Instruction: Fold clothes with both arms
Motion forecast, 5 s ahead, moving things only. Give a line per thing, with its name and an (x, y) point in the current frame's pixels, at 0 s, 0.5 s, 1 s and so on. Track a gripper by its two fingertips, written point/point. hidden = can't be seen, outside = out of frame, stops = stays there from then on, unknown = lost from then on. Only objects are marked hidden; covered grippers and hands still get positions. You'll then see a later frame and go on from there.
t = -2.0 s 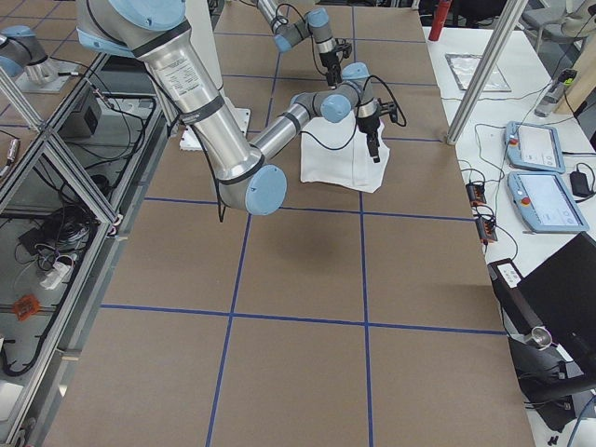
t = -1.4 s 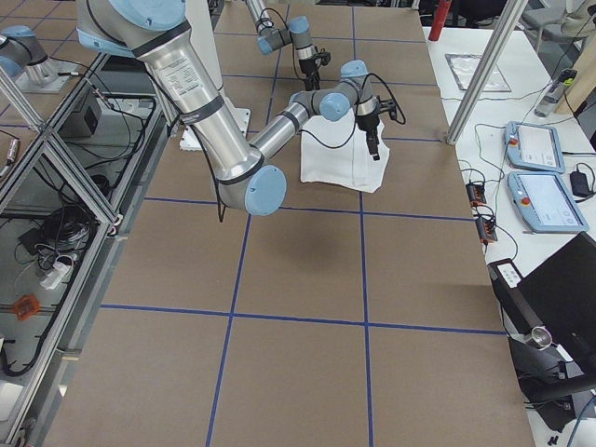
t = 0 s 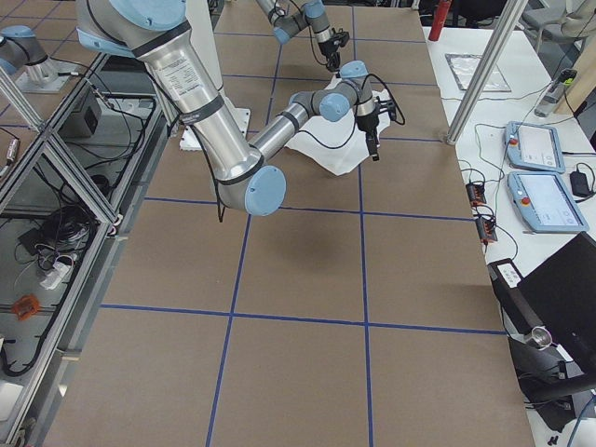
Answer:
white garment: (339, 127) (362, 114) (372, 110) (374, 111) (374, 111) (374, 111) (374, 111) (374, 113) (373, 115) (366, 122) (353, 132)
robot's left gripper: (338, 79)/(338, 79) (390, 73)/(390, 74) (410, 74)/(409, 76) (397, 64)/(393, 74) (393, 59)/(388, 70) stops
robot's right gripper: (376, 146)/(376, 160) (375, 144)/(375, 159) (370, 137)/(370, 152) (359, 119)/(353, 134) (347, 121)/(340, 134) (341, 126)/(335, 137) (339, 131)/(335, 140) (337, 136)/(336, 138) (340, 136)/(340, 137) (329, 153)/(329, 153) (299, 149)/(299, 150)

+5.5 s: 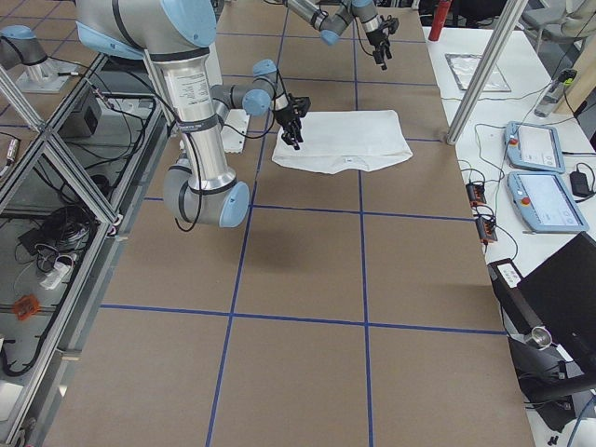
robot's right gripper: (300, 144)/(298, 150) (337, 130)/(332, 143) (369, 131)/(364, 142) (380, 139)/(375, 149) (382, 141)/(378, 151) (378, 144)/(375, 154) (377, 149)/(377, 157) (385, 162)/(390, 167) (385, 158)/(391, 166) (362, 140)/(363, 150) (343, 141)/(341, 149)

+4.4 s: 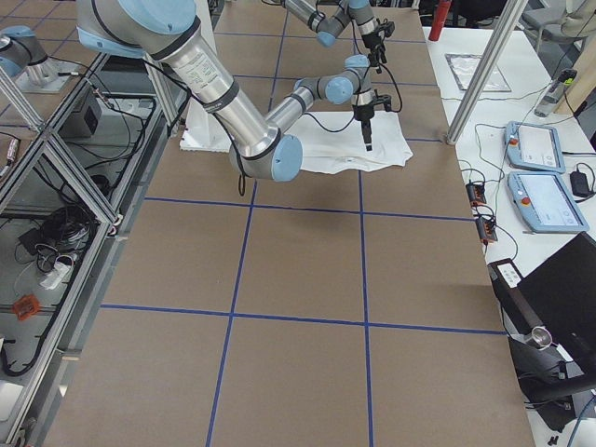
robot's left gripper: (384, 64)/(379, 74) (384, 64)/(379, 74) (383, 65)/(378, 74) (383, 65)/(378, 75) (382, 66)/(377, 75) (368, 76)/(364, 84) (325, 90)/(322, 93) (297, 106)/(297, 111) (289, 112)/(288, 118) (287, 116)/(286, 119) (287, 117)/(287, 117)
robot's right gripper: (369, 141)/(370, 151) (348, 141)/(347, 150) (331, 144)/(330, 150) (326, 156)/(326, 162) (323, 170)/(327, 176) (322, 144)/(326, 154) (314, 142)/(315, 160) (310, 151)/(309, 172) stops

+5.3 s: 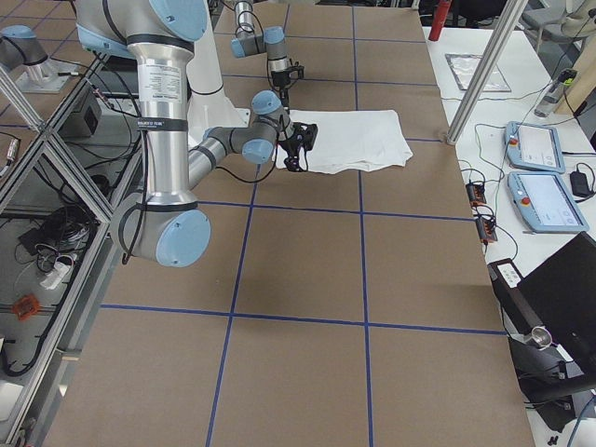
white garment: (342, 141) (342, 141) (342, 141) (342, 141) (342, 141) (342, 141) (342, 141) (342, 140) (337, 138) (321, 132) (315, 131)
robot's left gripper: (288, 115)/(288, 115) (288, 115)/(288, 115) (289, 114)/(289, 114) (289, 113)/(289, 113) (289, 112)/(289, 113) (288, 112)/(288, 112) (288, 112)/(288, 112) (288, 111)/(288, 112) (287, 106)/(286, 106) (276, 82)/(276, 82) (278, 76)/(278, 76)
robot's right gripper: (308, 151)/(302, 171) (296, 147)/(284, 162) (285, 143)/(271, 155) (285, 147)/(270, 157) (285, 149)/(271, 159) (285, 150)/(272, 159) (286, 151)/(274, 159) (283, 155)/(283, 155) (282, 147)/(282, 147) (269, 118)/(268, 118) (277, 109)/(276, 109)

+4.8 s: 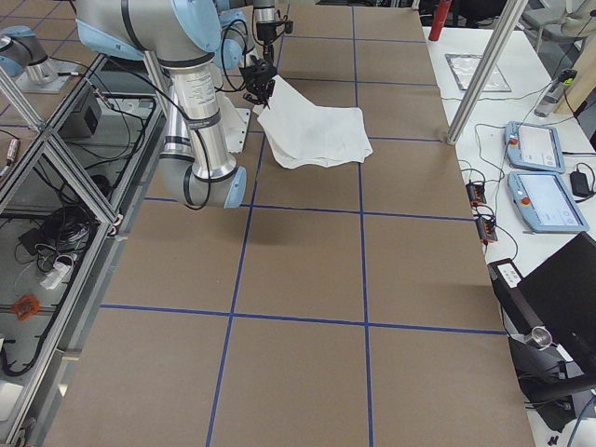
white garment: (312, 129) (319, 132) (326, 135) (332, 135) (338, 135) (342, 134) stops
robot's left gripper: (271, 76)/(271, 76) (294, 78)/(294, 78) (324, 82)/(324, 82) (346, 96)/(346, 96) (356, 102)/(356, 102) (364, 99)/(363, 102) (367, 79)/(363, 89) stops
robot's right gripper: (268, 111)/(268, 111) (296, 109)/(295, 110) (329, 120)/(328, 121) (348, 128)/(347, 128) (359, 132)/(358, 132) (366, 132)/(364, 134) (365, 120)/(356, 131) (362, 122)/(352, 135) (368, 132)/(358, 143) (367, 142)/(361, 148) (366, 146)/(366, 146)

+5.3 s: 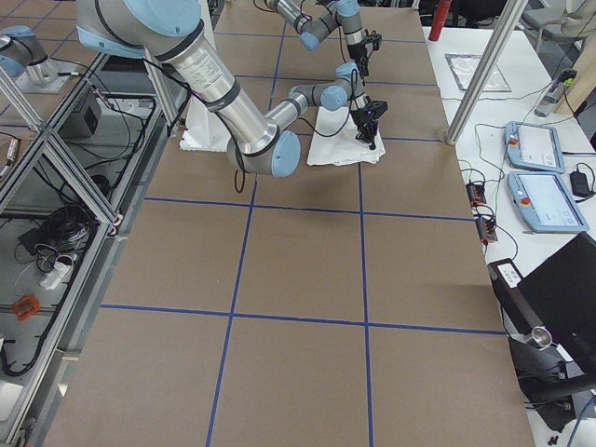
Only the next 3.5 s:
robot's left gripper: (366, 77)/(362, 87) (366, 77)/(362, 87) (366, 77)/(362, 86) (365, 76)/(361, 86) (364, 75)/(360, 85) (364, 74)/(360, 84) (364, 73)/(360, 83) (356, 67)/(352, 76)
robot's right gripper: (373, 150)/(373, 150) (378, 146)/(376, 149) (371, 121)/(364, 133) (349, 123)/(343, 135) (354, 130)/(348, 141) (374, 135)/(368, 148) (386, 127)/(381, 140) (387, 127)/(386, 141)

